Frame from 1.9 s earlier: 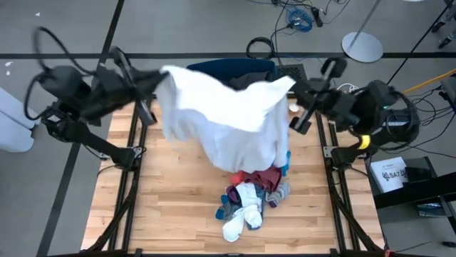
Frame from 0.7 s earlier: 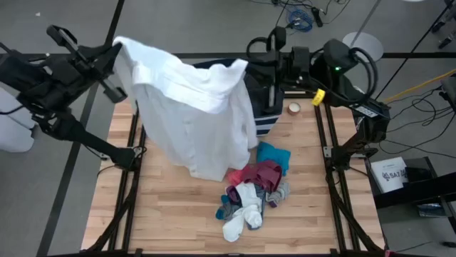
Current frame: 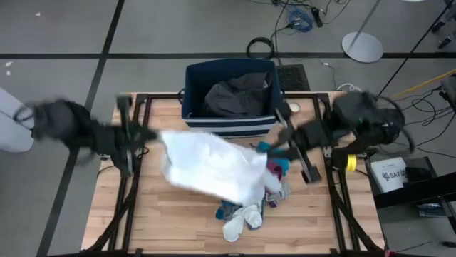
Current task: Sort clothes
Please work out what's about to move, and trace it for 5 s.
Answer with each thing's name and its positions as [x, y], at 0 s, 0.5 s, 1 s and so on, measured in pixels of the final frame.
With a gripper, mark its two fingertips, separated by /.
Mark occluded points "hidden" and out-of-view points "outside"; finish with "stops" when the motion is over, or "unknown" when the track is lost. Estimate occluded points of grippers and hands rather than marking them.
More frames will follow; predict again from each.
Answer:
white shirt: [218, 168] [222, 190] [217, 177] [220, 176] [219, 177] [219, 177] [218, 177] [218, 176] [217, 174] [217, 174] [213, 174]
robot's left gripper: [167, 140]/[167, 140] [168, 177]/[168, 177] [175, 145]/[175, 145] [189, 168]/[189, 168] [198, 172]/[198, 172] [192, 173]/[192, 173] [192, 174]/[192, 175] [193, 178]/[193, 182] [193, 181]/[193, 189] [188, 169]/[188, 178] [188, 168]/[189, 177]
robot's right gripper: [259, 158]/[259, 158] [264, 179]/[264, 179] [229, 142]/[229, 142] [232, 149]/[232, 149] [232, 150]/[232, 150] [234, 166]/[234, 166] [250, 179]/[247, 172] [257, 176]/[251, 167] [252, 176]/[247, 167] [249, 166]/[249, 166] [222, 157]/[222, 157]

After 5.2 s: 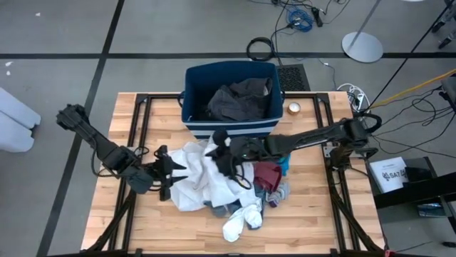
robot's left gripper: [187, 168]/[188, 176] [180, 156]/[183, 162] [179, 156]/[182, 162] [176, 160]/[179, 166] [176, 160]/[179, 165] [180, 158]/[184, 163] [192, 157]/[193, 164] [188, 153]/[193, 159] [179, 148]/[186, 155] [180, 155]/[187, 163] [162, 163]/[172, 169]
robot's right gripper: [205, 155]/[205, 155] [183, 168]/[183, 168] [186, 175]/[184, 170] [187, 180]/[181, 168] [187, 170]/[182, 158] [223, 154]/[221, 139] [238, 149]/[238, 133] [238, 148]/[238, 133] [238, 148]/[238, 133] [238, 149]/[238, 133] [238, 153]/[237, 138]

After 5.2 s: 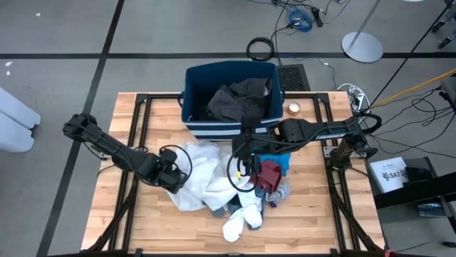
white shirt: [205, 176] [205, 176] [205, 176] [205, 176] [205, 176] [205, 176] [206, 175] [204, 169] [199, 153] [184, 128] [150, 87]
robot's left gripper: [169, 168]/[178, 173] [171, 163]/[182, 165] [175, 170]/[185, 169] [180, 178]/[190, 176] [178, 181]/[188, 180] [184, 180]/[187, 180] [185, 179]/[186, 179] [184, 163]/[186, 163] [181, 140]/[182, 141] [161, 116]/[161, 118] [119, 73]/[119, 74]
robot's right gripper: [238, 153]/[237, 138] [242, 157]/[239, 141] [245, 159]/[241, 144] [247, 164]/[241, 150] [248, 164]/[242, 150] [248, 164]/[243, 150] [249, 163]/[244, 149] [253, 150]/[249, 136] [256, 144]/[254, 130] [262, 140]/[263, 125] [266, 136]/[268, 121]

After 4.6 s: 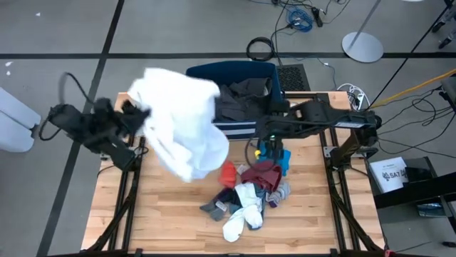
white shirt: [181, 123] [142, 79] [170, 57] [207, 49] [223, 63] [219, 88] [225, 96] stops
robot's left gripper: [153, 108]/[153, 110] [114, 66]/[114, 68] [135, 37]/[137, 39] outside [233, 25]/[234, 26] [215, 78]/[215, 79] [229, 93]/[230, 94] [237, 113]/[237, 115] [230, 105]/[231, 108] [231, 92]/[234, 100] [220, 73]/[223, 82]

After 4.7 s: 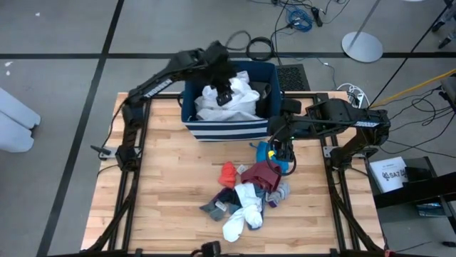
robot's left gripper: [230, 84]/[232, 92] [211, 71]/[214, 80] [192, 81]/[195, 91] [181, 103]/[184, 111] [190, 124]/[191, 132] [195, 157]/[192, 166] [210, 162]/[207, 172] [216, 168]/[213, 178] [217, 154]/[217, 164] stops
robot's right gripper: [270, 140]/[272, 124] [270, 140]/[272, 124] [271, 140]/[272, 124] [278, 136]/[279, 120] [270, 152]/[271, 138] [265, 161]/[267, 149] [273, 163]/[278, 152] [281, 155]/[290, 148] [279, 157]/[288, 152] [277, 158]/[286, 153] [280, 159]/[281, 158]

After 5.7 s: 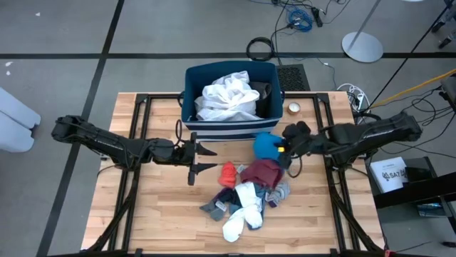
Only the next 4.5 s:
bright blue cloth: [268, 148] [260, 163] [251, 177] [243, 186] [242, 186] [241, 185] [240, 185] [239, 183] [230, 174] [202, 163]
robot's left gripper: [217, 154]/[217, 164] [218, 157]/[217, 167] [217, 164]/[214, 175] [223, 167]/[220, 179] [232, 167]/[229, 182] [233, 173]/[229, 187] [232, 176]/[230, 182] [231, 178]/[231, 179] [222, 165]/[221, 167] [195, 153]/[195, 154]
robot's right gripper: [275, 144]/[275, 144] [270, 147]/[270, 147] [252, 171]/[252, 171] [239, 180]/[239, 180] [237, 179]/[237, 179] [235, 176]/[235, 175] [235, 176]/[235, 175] [239, 181]/[239, 171] [260, 170]/[261, 158] [268, 173]/[268, 161]

